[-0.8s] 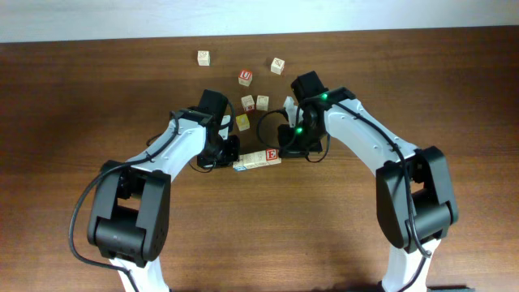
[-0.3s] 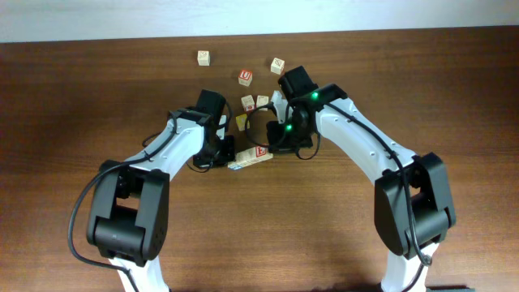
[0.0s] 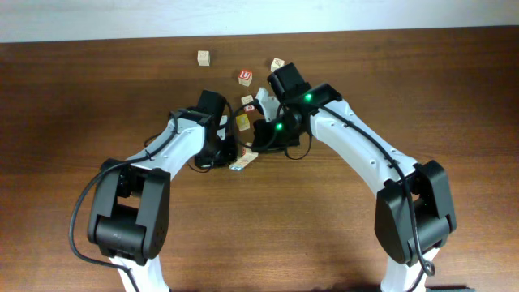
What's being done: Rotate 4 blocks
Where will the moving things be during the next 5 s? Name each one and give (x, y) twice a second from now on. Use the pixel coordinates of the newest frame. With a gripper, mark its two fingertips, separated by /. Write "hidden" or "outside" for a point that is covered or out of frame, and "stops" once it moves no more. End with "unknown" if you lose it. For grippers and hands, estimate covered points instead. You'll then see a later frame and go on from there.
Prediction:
pale wooden block: (248, 155) (243, 156) (240, 156) stops
wooden block with red letter: (255, 149) (246, 150) (242, 150) (239, 149) stops
robot's left gripper: (229, 163)/(229, 163) (231, 163)/(231, 163) (215, 155)/(215, 155) (197, 136)/(197, 136) (197, 136)/(197, 136) (197, 136)/(197, 136) (181, 96)/(190, 93) (142, 100)/(185, 92) stops
robot's right gripper: (253, 150)/(253, 150) (246, 151)/(246, 151) (242, 152)/(242, 152) (239, 150)/(239, 150) (238, 149)/(238, 149) (237, 145)/(238, 145) (254, 94)/(287, 84) (312, 84)/(366, 70) (406, 113)/(478, 97) (414, 71)/(482, 63) (368, 168)/(413, 163)

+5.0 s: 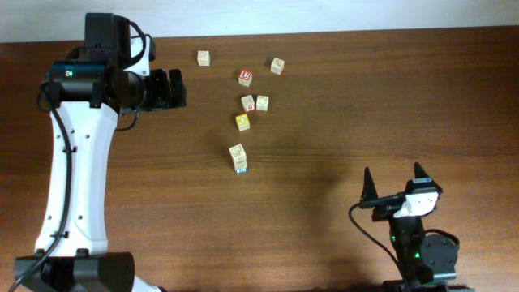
robot's left gripper: (141, 100)/(184, 93) (141, 100)/(184, 92) (134, 93)/(179, 86) (103, 131)/(152, 123) (100, 169)/(149, 160) (104, 181)/(150, 171) (110, 189)/(156, 180) stops
robot's right gripper: (368, 168)/(413, 163) (362, 177)/(405, 173) stops

